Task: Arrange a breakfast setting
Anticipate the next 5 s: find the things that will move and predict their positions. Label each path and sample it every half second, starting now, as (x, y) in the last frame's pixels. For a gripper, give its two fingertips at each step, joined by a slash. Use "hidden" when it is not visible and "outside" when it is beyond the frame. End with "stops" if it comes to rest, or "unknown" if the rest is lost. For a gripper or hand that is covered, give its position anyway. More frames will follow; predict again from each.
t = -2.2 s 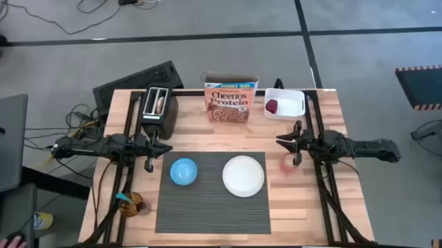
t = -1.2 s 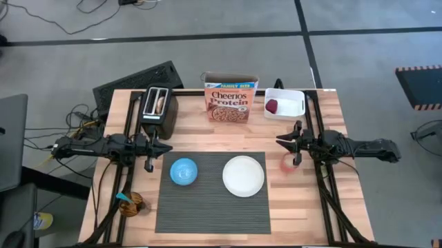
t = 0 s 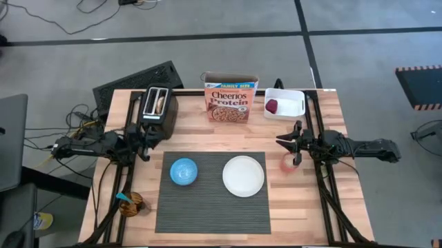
robot's left gripper: (167, 133)/(167, 133) (162, 117)/(162, 117) (173, 95)/(173, 95) (184, 77)/(184, 77) (192, 71)/(197, 74) (197, 64)/(205, 72) (204, 69)/(211, 79) (209, 71)/(213, 83) (212, 71)/(217, 83) (211, 64)/(217, 75) (203, 60)/(209, 72)

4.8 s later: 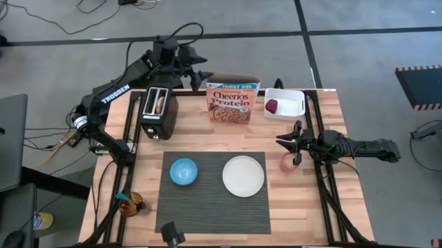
Cheerios cereal box: (232, 99) (232, 99) (232, 99) (232, 99) (232, 99) (232, 99) (233, 99) (234, 99) (235, 100) (239, 99) (239, 86)
robot's left gripper: (207, 61)/(212, 73) (199, 61)/(207, 75) (195, 60)/(206, 75) (190, 72)/(196, 86) (192, 80)/(197, 91) (193, 80)/(199, 93) (206, 88)/(210, 101) (215, 92)/(219, 104) (221, 96)/(222, 105) (224, 103)/(224, 104) (223, 92)/(223, 92)

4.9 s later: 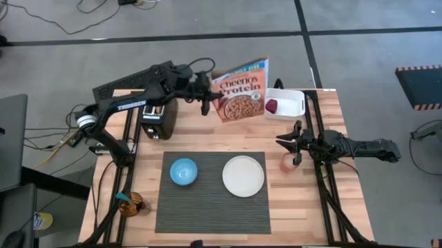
Cheerios cereal box: (240, 90) (235, 72) (243, 74) (245, 75) (246, 75) (245, 75) (245, 74) (244, 75) (247, 79) (241, 109) (230, 124)
robot's left gripper: (224, 94)/(224, 94) (217, 82)/(217, 82) (222, 88)/(222, 88) (225, 90)/(225, 90) (225, 92)/(225, 92) (225, 95)/(225, 95) (225, 95)/(225, 96) (224, 94)/(225, 101) (194, 96)/(194, 105) (171, 99)/(172, 107) (156, 86)/(158, 94)
robot's right gripper: (276, 141)/(276, 137) (296, 114)/(295, 112) (294, 114)/(292, 111) (283, 118)/(280, 106) (272, 118)/(270, 102) (266, 114)/(263, 99) (265, 111)/(264, 98) (265, 110)/(263, 100) (269, 112)/(268, 104) (268, 129)/(268, 121) (258, 141)/(257, 133)

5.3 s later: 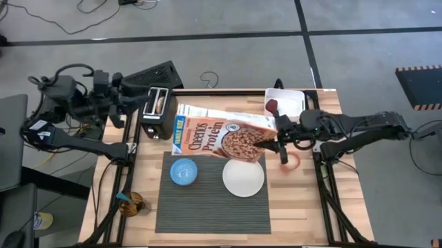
Cheerios cereal box: (223, 134) (216, 147) (216, 154) (214, 156) (212, 154) stops
robot's left gripper: (149, 88)/(150, 96) (138, 86)/(137, 95) (139, 86)/(138, 95) (140, 87)/(139, 95) (141, 89)/(140, 97) stops
robot's right gripper: (253, 144)/(253, 135) (248, 156)/(247, 147) (247, 158)/(247, 150) (245, 160)/(245, 151) (243, 157)/(243, 148) stops

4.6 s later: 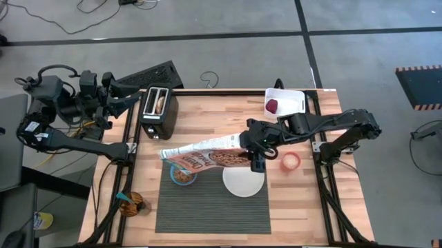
Cheerios cereal box: (208, 153) (210, 156) (213, 151) (215, 153) (217, 155) (219, 156) (222, 154) (224, 151) (226, 146) (228, 130) (231, 93)
robot's left gripper: (141, 89)/(141, 98) (145, 90)/(144, 99) (148, 89)/(148, 97) (148, 89)/(148, 97) (148, 89)/(148, 97) (154, 91)/(154, 99) (157, 92)/(157, 100) (157, 91)/(157, 99) (157, 91)/(157, 99) (144, 76)/(143, 86) (151, 71)/(153, 89)
robot's right gripper: (239, 156)/(239, 147) (241, 158)/(240, 150) (244, 154)/(244, 145) (242, 158)/(242, 149) (244, 161)/(244, 153) (248, 161)/(247, 153) (253, 156)/(253, 149) (255, 156)/(254, 148) (255, 156)/(254, 148) (257, 143)/(256, 135) (261, 120)/(260, 112)

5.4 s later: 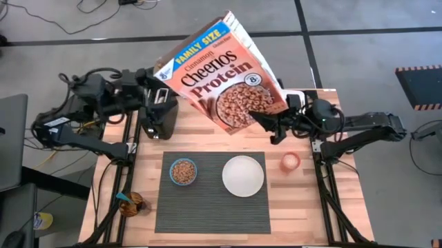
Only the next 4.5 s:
Cheerios cereal box: (222, 74) (207, 71) (204, 72) (204, 72) (202, 74) (214, 81) (229, 89) (240, 96) (240, 99) (235, 100)
robot's left gripper: (174, 81)/(177, 101) (189, 83)/(191, 102) (188, 84)/(189, 93) (189, 90)/(189, 91) (185, 90)/(185, 91) (188, 90)/(188, 91) (212, 96)/(212, 97) (229, 102)/(230, 103) (223, 97)/(224, 97) (220, 101)/(220, 102)
robot's right gripper: (249, 111)/(249, 102) (234, 110)/(234, 102) (232, 111)/(231, 103) (231, 112)/(231, 102) (246, 115)/(246, 102) (279, 116)/(280, 103) (289, 118)/(289, 106) (288, 120)/(289, 108) (288, 113)/(291, 102) (279, 112)/(284, 102)

